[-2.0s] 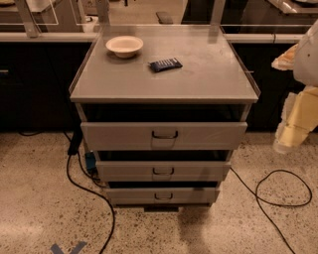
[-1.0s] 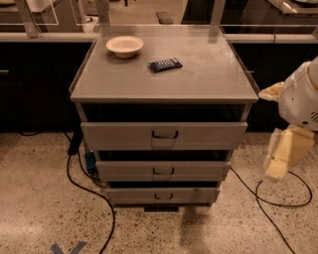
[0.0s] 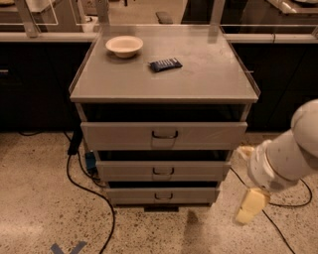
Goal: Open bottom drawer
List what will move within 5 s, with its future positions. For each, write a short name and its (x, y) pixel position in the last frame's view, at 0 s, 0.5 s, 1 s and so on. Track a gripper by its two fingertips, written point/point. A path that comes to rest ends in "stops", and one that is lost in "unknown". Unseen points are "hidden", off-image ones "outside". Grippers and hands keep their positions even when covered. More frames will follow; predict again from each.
robot gripper with yellow fingers: (238, 149)/(240, 222) (234, 165)/(236, 234) (233, 166)/(234, 237) (222, 176)/(224, 242) (205, 184)/(208, 243) (202, 186)/(200, 243) (202, 185)/(198, 241) (196, 191)/(195, 244) (194, 193)/(192, 244) (193, 196)/(192, 243) (191, 198)/(190, 244)

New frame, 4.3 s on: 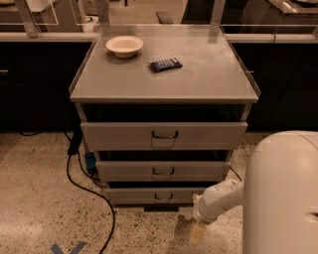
robot gripper with yellow fingers: (194, 195)/(192, 243) (192, 198)/(191, 244) (190, 200)/(189, 245) (188, 201)/(187, 245) (186, 199)/(186, 242) (184, 198)/(184, 240) (181, 194)/(181, 236) (177, 190)/(178, 230) (176, 189)/(177, 229) (177, 187)/(178, 225) (178, 187)/(179, 225)

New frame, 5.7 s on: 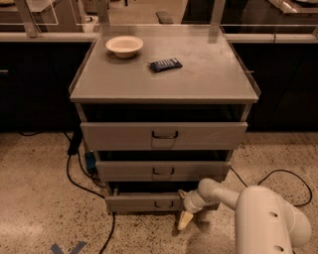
grey drawer with black handle: (163, 199) (163, 201) (163, 201) (163, 202) (163, 203) (163, 205) (163, 208) (164, 218) (164, 221) stops
robot gripper with yellow fingers: (179, 190)/(180, 229) (181, 198)/(184, 238) (179, 197)/(182, 237) (179, 198)/(182, 238) (180, 199)/(183, 239) (181, 202)/(184, 242) (183, 208)/(187, 250) (186, 216)/(189, 252) (184, 220)/(189, 252) (186, 227)/(193, 252) (187, 231)/(196, 252)

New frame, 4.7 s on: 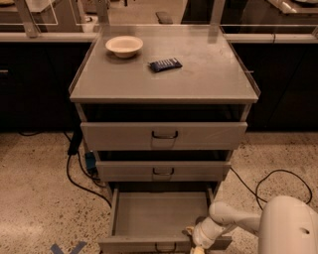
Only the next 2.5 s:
robot gripper with yellow fingers: (186, 229)/(194, 252) (188, 232)/(197, 252) (190, 236)/(199, 252) stops

